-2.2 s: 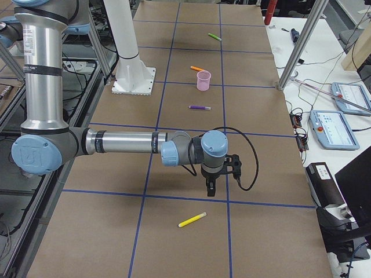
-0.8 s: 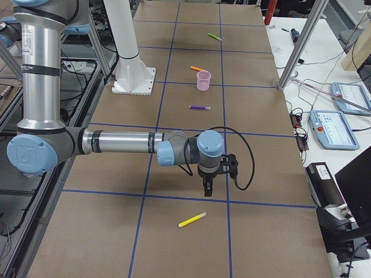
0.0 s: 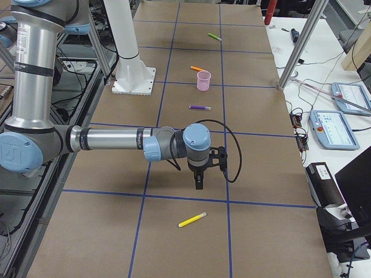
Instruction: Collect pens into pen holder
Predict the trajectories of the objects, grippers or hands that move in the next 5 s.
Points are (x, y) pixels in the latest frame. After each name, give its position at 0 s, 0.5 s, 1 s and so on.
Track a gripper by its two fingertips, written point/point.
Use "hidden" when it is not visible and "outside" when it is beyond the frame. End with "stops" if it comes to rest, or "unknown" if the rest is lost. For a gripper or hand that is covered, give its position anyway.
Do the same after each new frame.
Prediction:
yellow marker: (192, 220) (192, 220) (192, 220) (192, 220) (192, 220) (192, 220) (192, 219) (192, 219) (192, 219) (196, 212) (203, 200)
robot's right gripper: (198, 165)/(199, 185) (196, 165)/(198, 185) (194, 181)/(198, 200) (197, 194)/(204, 211) (193, 200)/(200, 218) (198, 205)/(203, 220) (196, 207)/(201, 220) (193, 210)/(197, 223) (193, 215)/(195, 221) (194, 215)/(195, 219) (205, 197)/(206, 201)

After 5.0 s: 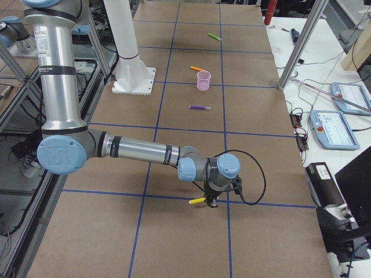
yellow marker: (203, 200) (216, 160) (218, 120) (218, 81) (214, 69) (210, 70) (206, 76) (203, 80) hidden hidden hidden
robot's left gripper: outside outside outside/(207, 0) outside/(208, 1) outside/(208, 1) outside/(208, 1) outside/(208, 2) (214, 7)/(210, 10) (215, 20)/(210, 25) (219, 29)/(213, 34) (218, 34)/(213, 37)
robot's right gripper: (205, 197)/(206, 201) (219, 160)/(219, 164) (223, 111)/(223, 113) (221, 74)/(220, 77) (215, 66)/(215, 68) (211, 67)/(211, 69) (210, 65)/(209, 72) (213, 67)/(212, 75) (216, 77)/(214, 86) (214, 91)/(213, 100) (211, 102)/(210, 111)

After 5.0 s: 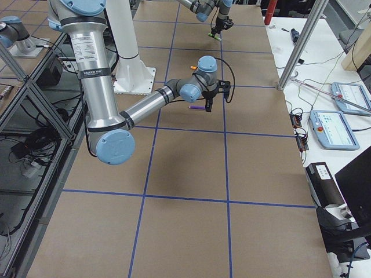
green marker: (214, 37) (214, 37) (214, 37) (215, 37) (216, 36) (217, 35) (218, 42) (217, 52) (214, 60) (211, 67) hidden
robot's left gripper: (218, 34)/(213, 37) (218, 36)/(214, 39) (218, 37)/(214, 39) (217, 37)/(214, 39) (216, 38)/(215, 39) (218, 37)/(217, 37) (220, 43)/(219, 44) (220, 54)/(218, 55) (218, 63)/(217, 64) (214, 67)/(213, 68) (211, 70)/(209, 71)
robot's right gripper: (211, 102)/(210, 111) (211, 104)/(209, 114) (211, 104)/(210, 114) (211, 104)/(210, 114) (211, 104)/(210, 114) (211, 104)/(210, 114) (212, 109)/(211, 119) (210, 118)/(209, 128) stops

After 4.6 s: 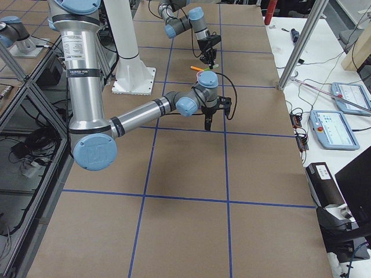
purple marker: hidden hidden (199, 108) (199, 108) (199, 108) (199, 108) (199, 108) (200, 106) (202, 104) (203, 102) (204, 91)
robot's left gripper: (214, 68)/(212, 69) (212, 69)/(208, 72) (218, 59)/(211, 66) (219, 42)/(215, 47) (219, 37)/(214, 43) stops
robot's right gripper: (210, 116)/(209, 130) (210, 116)/(209, 130) (212, 111)/(210, 124) (207, 101)/(204, 113) (200, 99)/(198, 109) (203, 103)/(202, 111) (203, 103)/(202, 110) (200, 105)/(200, 111) (200, 108)/(200, 110) (204, 101)/(203, 103) (210, 85)/(209, 87)

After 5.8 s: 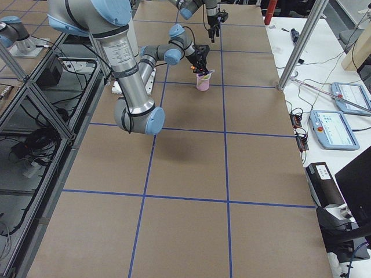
robot's left gripper: (218, 37)/(213, 43) (218, 37)/(213, 43) (217, 38)/(213, 44) (215, 42)/(211, 48) (207, 52)/(202, 58) (205, 62)/(200, 68) (205, 65)/(200, 69) (204, 66)/(200, 71) (203, 68)/(199, 72) stops
robot's right gripper: (207, 73)/(206, 75) (206, 71)/(205, 73) (207, 70)/(204, 75) (210, 69)/(205, 80) (214, 82)/(211, 93) (216, 90)/(213, 102) stops

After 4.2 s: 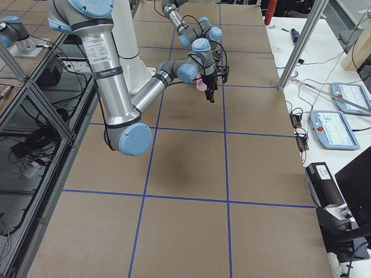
robot's left gripper: (203, 68)/(199, 72) (202, 69)/(199, 72) (205, 66)/(204, 67) (217, 58)/(216, 59) (222, 60)/(221, 61) (216, 63)/(215, 64) (211, 67)/(210, 68) (209, 68)/(208, 69) (209, 59)/(205, 65) (215, 44)/(212, 49) (220, 19)/(216, 25)
robot's right gripper: (216, 91)/(213, 102) (216, 91)/(213, 102) (216, 90)/(213, 102) (217, 90)/(214, 102) (218, 90)/(214, 102) (218, 91)/(215, 103) (218, 92)/(215, 103) (218, 92)/(215, 103) (219, 92)/(216, 104) (223, 100)/(221, 112) (231, 127)/(232, 141)

